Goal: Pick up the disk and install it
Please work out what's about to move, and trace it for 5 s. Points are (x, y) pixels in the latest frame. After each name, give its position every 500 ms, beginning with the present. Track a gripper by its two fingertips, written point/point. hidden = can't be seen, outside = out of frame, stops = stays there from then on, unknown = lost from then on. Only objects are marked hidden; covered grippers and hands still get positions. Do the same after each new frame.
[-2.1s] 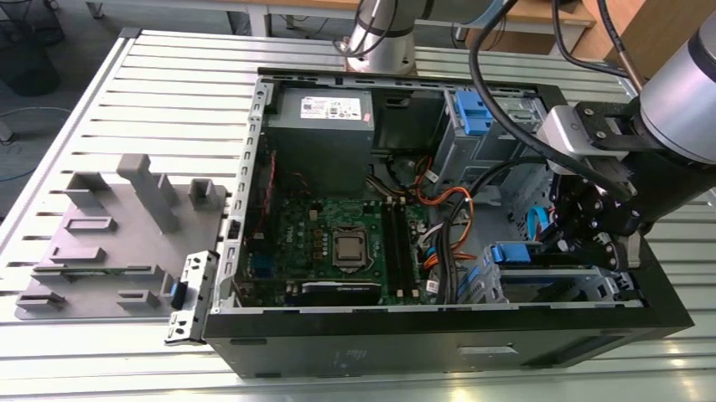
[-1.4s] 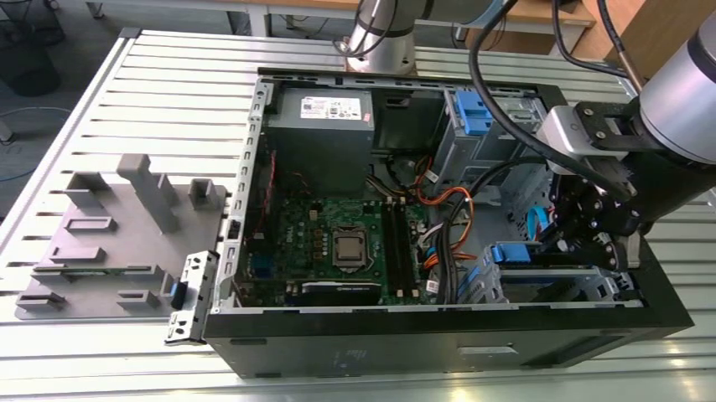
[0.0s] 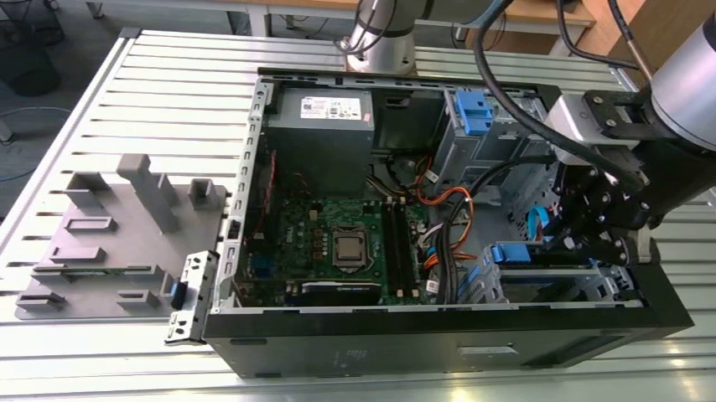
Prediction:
black robot gripper: (543, 230)/(552, 243) (550, 222)/(559, 236) (554, 218)/(563, 231) (555, 217)/(564, 230) (555, 217)/(564, 230) (557, 217)/(566, 230) (558, 217)/(567, 230) (559, 217)/(568, 230) stops

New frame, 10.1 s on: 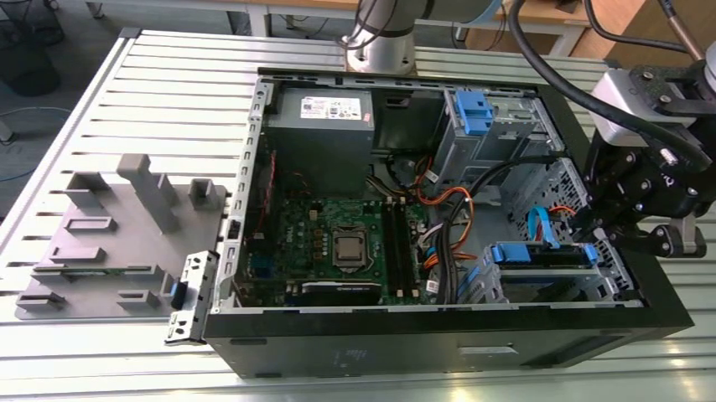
black robot gripper: (568, 222)/(577, 236) (568, 223)/(577, 236) (568, 223)/(577, 236) (566, 220)/(575, 233) (566, 219)/(575, 233) (566, 219)/(575, 232) (565, 216)/(574, 230) (563, 210)/(572, 223) (563, 207)/(572, 221) stops

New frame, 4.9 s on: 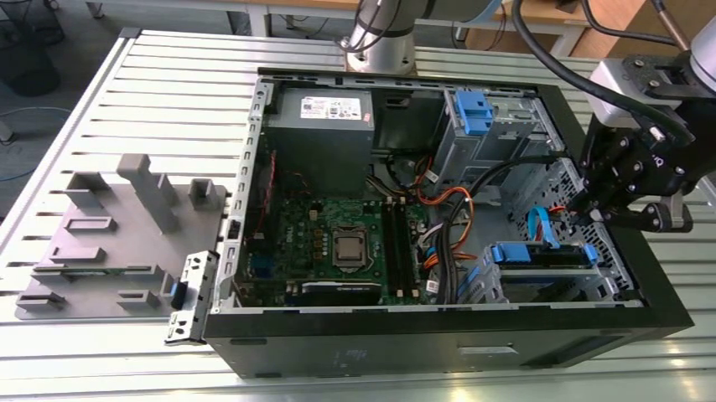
black robot gripper: (566, 205)/(575, 219) (564, 202)/(574, 224) (565, 201)/(575, 226) (567, 202)/(576, 226) (569, 203)/(578, 227) (570, 205)/(580, 229) (570, 208)/(580, 232) stops

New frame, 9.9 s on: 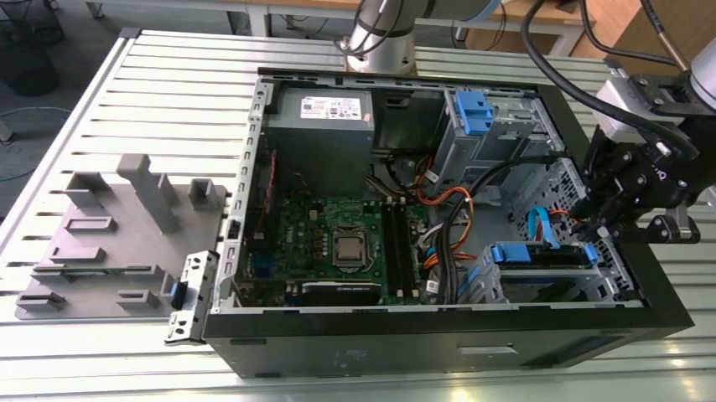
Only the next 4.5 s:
black robot gripper: (568, 212)/(578, 236) (569, 212)/(579, 236) (570, 215)/(578, 234) (572, 220)/(575, 230) (572, 220)/(576, 230) (572, 220)/(575, 229) (569, 219)/(572, 228) (567, 221)/(571, 230) (567, 224)/(571, 233) (567, 227)/(571, 236)

